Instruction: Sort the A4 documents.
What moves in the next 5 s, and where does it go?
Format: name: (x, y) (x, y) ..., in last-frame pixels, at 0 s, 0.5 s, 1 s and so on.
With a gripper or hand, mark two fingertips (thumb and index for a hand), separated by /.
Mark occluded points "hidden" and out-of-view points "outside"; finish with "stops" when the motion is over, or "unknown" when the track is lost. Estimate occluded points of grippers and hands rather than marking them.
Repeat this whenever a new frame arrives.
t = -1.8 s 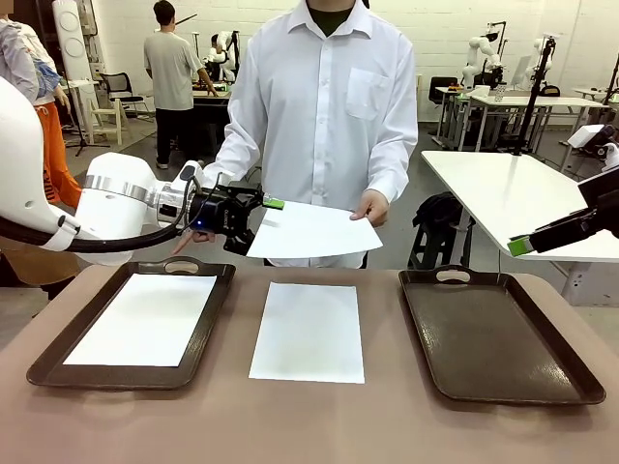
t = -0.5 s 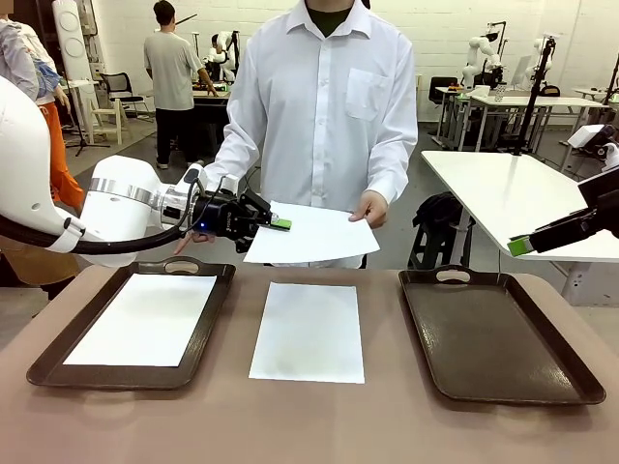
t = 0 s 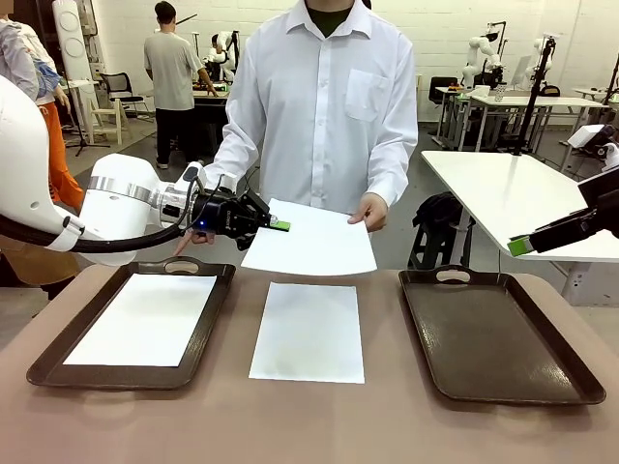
white paper sheet: (310, 240) (293, 261) (294, 263) (283, 268) (243, 275) (196, 281) (168, 289) (162, 298) (154, 313) (152, 315) (149, 316)
hand on the left: (211, 242)/(174, 255) (212, 243)/(176, 256) (214, 244)/(178, 257) (214, 242)/(179, 256) (215, 242)/(180, 255) (216, 241)/(182, 252) (215, 241)/(185, 249) (215, 241)/(185, 247) (215, 240)/(179, 255) (216, 241)/(180, 255) (221, 242)/(190, 253)
hand on the right: (349, 222)/(364, 225) (356, 239)/(362, 244) (371, 257)/(377, 259) (368, 262)/(374, 264) stops
robot's left gripper: (290, 231)/(290, 231) (290, 230)/(290, 230) (290, 230)/(290, 230) (289, 231)/(289, 231) (246, 241)/(246, 242) (186, 243)/(186, 243) (171, 257)/(171, 257) (158, 271)/(157, 272) (145, 289)/(144, 289) (145, 293)/(140, 295) (146, 287)/(127, 294)

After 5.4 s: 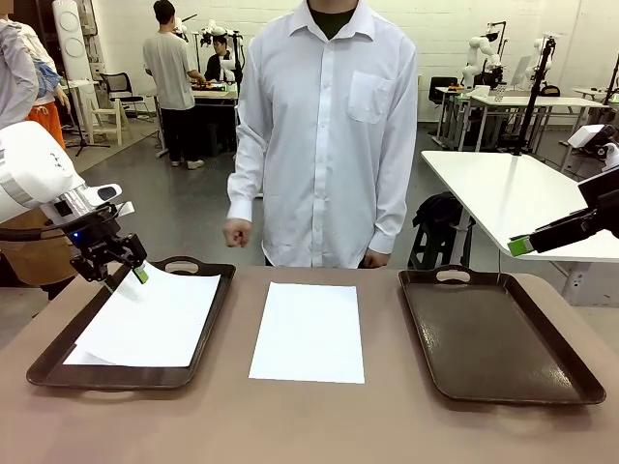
hand on the left: (244, 245)/(230, 245) (261, 256)/(253, 257) (263, 259)/(255, 261) (263, 258)/(255, 260) (262, 258)/(255, 260) (262, 258)/(254, 260) (262, 258)/(254, 260) (262, 258)/(254, 260) (262, 260)/(254, 262) (262, 261)/(253, 263) (265, 265)/(255, 271)
robot's left gripper: (146, 280)/(115, 290) (144, 275)/(109, 288) (146, 277)/(110, 289) (146, 277)/(110, 289) (146, 277)/(110, 289) (146, 277)/(110, 289) (148, 271)/(112, 282) (148, 203)/(116, 195) (105, 212)/(91, 208) (95, 212)/(85, 206) (99, 210)/(87, 206)

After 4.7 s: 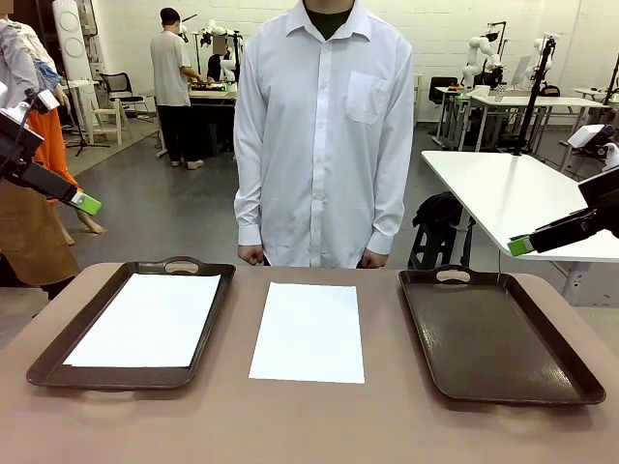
white paper sheet: (309, 333) (309, 333) (309, 333) (308, 331) (305, 297) (301, 249) (300, 240) (301, 232) (310, 230) (316, 229) (323, 228)
hand on the left: (261, 261)/(252, 264) (268, 268)/(256, 276) (275, 278)/(262, 285) (275, 280)/(266, 281) (266, 252)/(258, 256) (262, 228)/(251, 231) (268, 224)/(258, 228) (272, 220)/(263, 225) (261, 219)/(255, 226) (239, 227)/(222, 238) (217, 236)/(189, 249)
hand on the right: (363, 266)/(369, 268) (365, 263)/(374, 267) (362, 266)/(372, 275) (354, 271)/(360, 285) (345, 253)/(350, 260) (336, 229)/(347, 235) (343, 226)/(354, 232) (349, 223)/(360, 228) (350, 220)/(361, 224) (356, 219)/(366, 223) (361, 217)/(372, 221)

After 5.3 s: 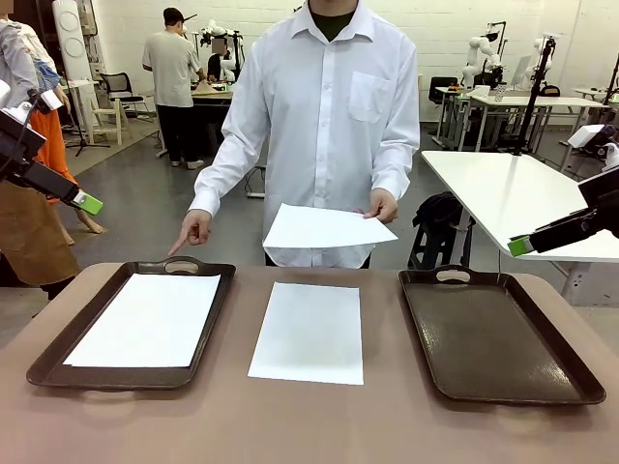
white paper sheet: (327, 227) (326, 226) (325, 225) (324, 229) (320, 232) (318, 231) (316, 231) (314, 230) (314, 231) (308, 247) (303, 260)
hand on the right: (365, 217)/(375, 220) (365, 216)/(376, 220) (365, 216)/(376, 219) (365, 218)/(376, 221) (363, 219)/(374, 223) (361, 219)/(373, 223) (359, 218)/(371, 223) (358, 218)/(369, 222) (357, 218)/(369, 222) (360, 220)/(367, 225) (364, 243)/(369, 247)
robot's left gripper: (99, 211)/(88, 206) (152, 210)/(143, 222) (196, 191)/(190, 222) (238, 205)/(230, 241) (268, 213)/(257, 249) (284, 210)/(275, 247) (291, 220)/(284, 251) (289, 227)/(287, 238) (289, 228)/(288, 231) stops

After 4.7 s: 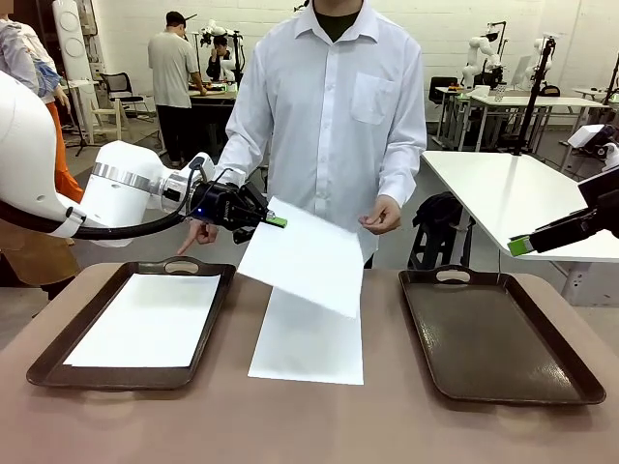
white paper sheet: (305, 257) (301, 261) (280, 263) (253, 267) (225, 271) (206, 284) (190, 296) (176, 305) (159, 313) (162, 313) (158, 316)
hand on the right: (363, 221)/(366, 227) (364, 258)/(371, 260) (371, 265)/(377, 267) stops
robot's left gripper: (286, 228)/(286, 228) (286, 228)/(286, 228) (286, 228)/(286, 228) (283, 232)/(283, 232) (227, 234)/(226, 234) (202, 254)/(202, 255) (174, 263)/(173, 263) (156, 286)/(156, 287) (139, 290)/(139, 290) (142, 296)/(141, 296) (144, 299)/(135, 302)

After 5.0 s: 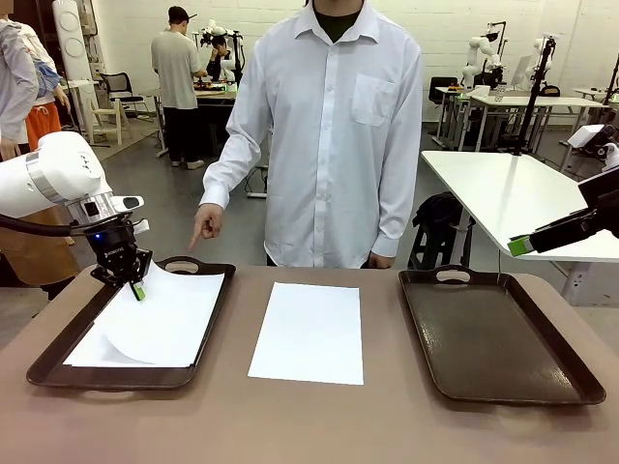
hand on the left: (216, 235)/(189, 249) (263, 253)/(255, 257) (267, 260)/(260, 264) stops
robot's left gripper: (144, 299)/(135, 302) (150, 289)/(122, 298) (149, 279)/(111, 291) (152, 277)/(114, 292) (152, 278)/(113, 292) (151, 279)/(113, 292) (174, 229)/(140, 233) (153, 179)/(137, 179) (131, 193)/(130, 181) (137, 199)/(139, 188) (137, 200)/(139, 189)

